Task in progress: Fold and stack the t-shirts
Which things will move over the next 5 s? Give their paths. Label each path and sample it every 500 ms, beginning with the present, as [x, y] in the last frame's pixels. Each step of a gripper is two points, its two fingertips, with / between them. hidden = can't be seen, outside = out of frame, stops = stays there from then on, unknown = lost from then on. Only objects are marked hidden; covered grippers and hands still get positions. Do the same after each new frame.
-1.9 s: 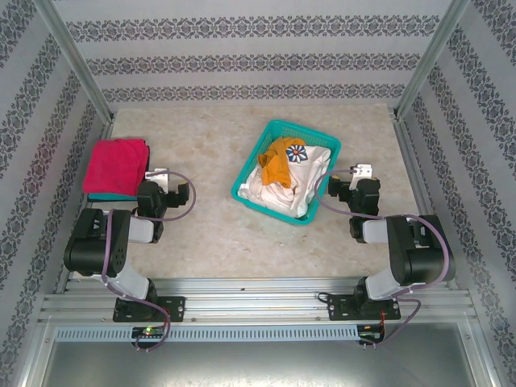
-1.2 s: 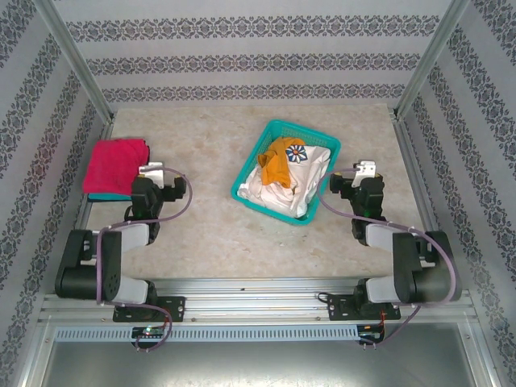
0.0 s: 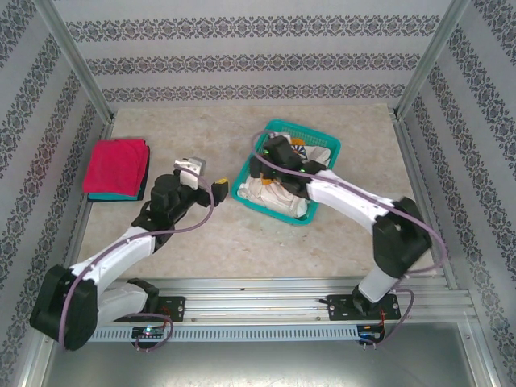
teal plastic basket: [286, 172] [315, 164] [344, 156] [373, 148] [389, 135] [393, 131] [393, 131] [393, 131] [391, 132] [382, 135] [382, 135]
orange printed t-shirt: [279, 161] [304, 153] [328, 145] [353, 136] [373, 126] [375, 123] [372, 124] [369, 124] [373, 123] [369, 109] [340, 106]
white t-shirt with flower print: [288, 181] [316, 170] [345, 160] [373, 149] [391, 134] [395, 131] [395, 132] [395, 132] [394, 135] [390, 138] [382, 140]
robot's left gripper: [200, 168]/[226, 179] [192, 178]/[219, 189] [196, 181]/[222, 193] [214, 184]/[236, 199] [221, 181]/[242, 198] [222, 180]/[243, 197] [236, 181]/[255, 201] [247, 186]/[265, 209] [249, 184]/[266, 208] [250, 183]/[267, 206] [252, 177]/[270, 199]
robot's right gripper: [257, 163]/[285, 163] [244, 160]/[255, 161] [277, 164]/[280, 163] [332, 154]/[335, 153] [352, 139]/[355, 138] [354, 135]/[361, 132] [360, 115]/[380, 117] [370, 127]/[370, 127] [378, 90]/[378, 90] [386, 45]/[386, 45] [354, 23]/[354, 23]

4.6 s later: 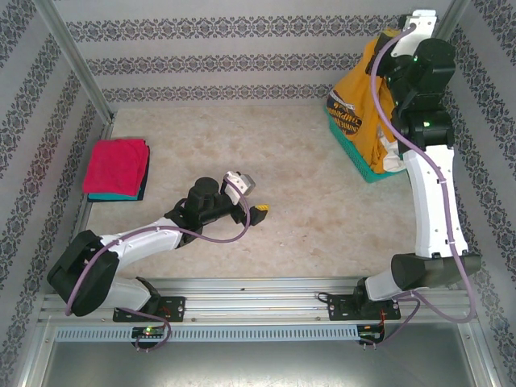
teal plastic basket: [380, 135] [382, 135] [382, 135] [382, 135] [386, 133] [390, 131] stops
orange printed t-shirt: [368, 106] [328, 113] [286, 149] [270, 192] [267, 201] [267, 201] [267, 201] [267, 201] [267, 201] [267, 201] [267, 193]
white t-shirt with flower print: [389, 139] [380, 140] [375, 139] [376, 139] [379, 138] [383, 135] stops
robot's left gripper: [250, 182]/[268, 206] [252, 168]/[272, 190] [234, 164]/[258, 180] [226, 179]/[251, 191] [228, 180]/[253, 193] [229, 181]/[253, 193] [225, 185]/[250, 195] [213, 214]/[237, 209] [237, 211]/[246, 205] [243, 209]/[243, 209] [241, 208]/[242, 208]
robot's right gripper: [386, 34]/[386, 34] [342, 27]/[342, 27] [253, 79]/[260, 76] [311, 114]/[332, 113] [342, 143]/[356, 139] [356, 132]/[366, 130] [348, 134]/[370, 132] [282, 163]/[304, 158] [268, 181]/[277, 180] [268, 169]/[280, 169] [272, 175]/[272, 175]

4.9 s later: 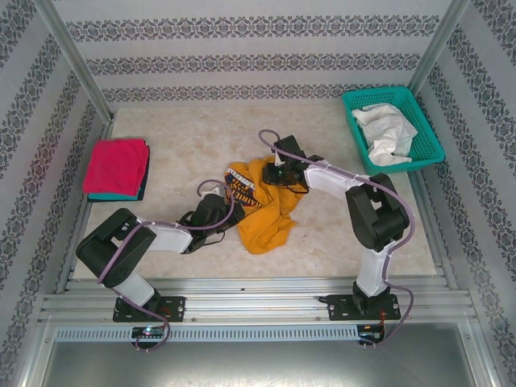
orange printed t-shirt: [266, 202] [272, 158] [271, 131] [260, 129] [249, 127] [252, 168] [252, 168] [253, 157] stops
robot's left gripper: [243, 209]/[243, 209] [230, 151]/[230, 151] [210, 93]/[210, 93] [205, 73]/[206, 73] [198, 106]/[202, 105] [176, 196]/[201, 186] [188, 198]/[197, 193] [181, 165]/[191, 158] [187, 173]/[203, 166] [192, 197]/[201, 191] [195, 198]/[202, 194]
robot's right gripper: [266, 176]/[272, 176] [293, 119]/[293, 119] [318, 85]/[318, 85] [304, 55]/[304, 55] [293, 97]/[296, 97] [300, 164]/[323, 169] [297, 176]/[315, 181] [305, 169]/[323, 175] [298, 172]/[316, 178] stops

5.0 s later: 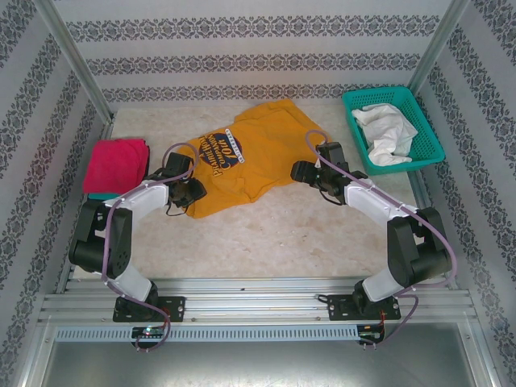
robot's left gripper: [195, 198]/[202, 194] [199, 198]/[199, 198] [215, 203]/[215, 203] [195, 219]/[219, 219] [161, 227]/[182, 209] [160, 231]/[181, 213] [161, 232]/[181, 214] [161, 234]/[181, 215] [165, 234]/[184, 215] [173, 235]/[189, 217] [194, 222]/[203, 210]
robot's right gripper: [296, 171]/[314, 177] [296, 171]/[314, 177] [296, 171]/[314, 177] [276, 170]/[295, 173] [214, 187]/[230, 180] [224, 195]/[224, 195] [216, 194]/[229, 187] [216, 200]/[216, 200] [229, 204]/[229, 204] [225, 234]/[242, 221] [243, 199]/[261, 192]

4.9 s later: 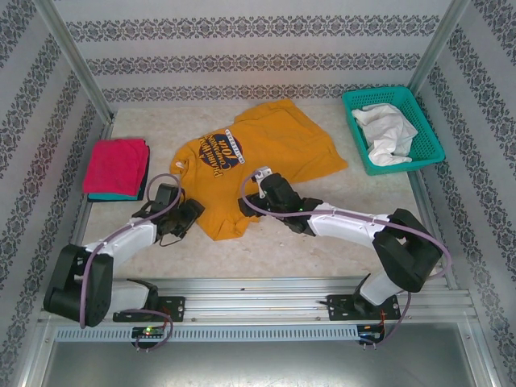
robot's left gripper: [190, 224]/[201, 211] [195, 220]/[198, 217] [189, 186]/[189, 186] [173, 173]/[182, 163] [172, 204]/[184, 192] [177, 198]/[184, 190] [178, 204]/[179, 202] [170, 240]/[176, 233] [160, 223]/[174, 209] [172, 209]/[181, 201] [173, 201]/[182, 194]
robot's right gripper: [242, 200]/[260, 193] [263, 185]/[282, 183] [287, 176]/[306, 178] [288, 178]/[307, 181] [287, 179]/[305, 183] [286, 181]/[304, 185] [262, 187]/[280, 186] [222, 201]/[239, 193] [221, 202]/[238, 195] [228, 200]/[246, 193] [230, 199]/[248, 192]

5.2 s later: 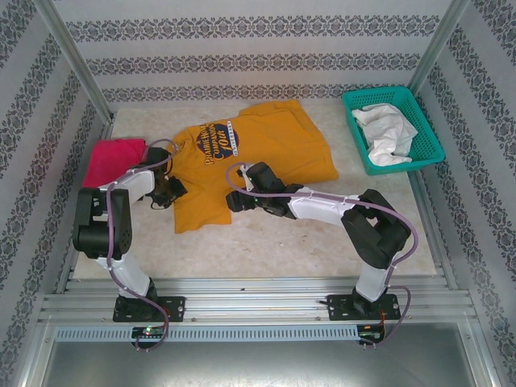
orange printed t-shirt: [248, 158] [248, 158] [248, 158] [248, 159] [243, 165] [242, 167] [243, 171] [246, 178] stops
robot's left gripper: [174, 201]/[182, 195] [172, 201]/[183, 194] [173, 196]/[183, 190] [179, 194]/[179, 194] [175, 210]/[175, 210] [176, 214]/[176, 214] [176, 213]/[176, 213] [177, 213]/[177, 213] [177, 214]/[178, 213] [171, 226]/[181, 217] [172, 228]/[182, 219]
robot's right gripper: [230, 199]/[248, 192] [231, 199]/[249, 193] [232, 200]/[249, 193] [233, 198]/[251, 191] [302, 167]/[321, 171] [308, 165]/[319, 168] [315, 172]/[315, 172] [327, 197]/[327, 197] [329, 188]/[340, 194] [332, 207]/[346, 215] [335, 206]/[335, 206]

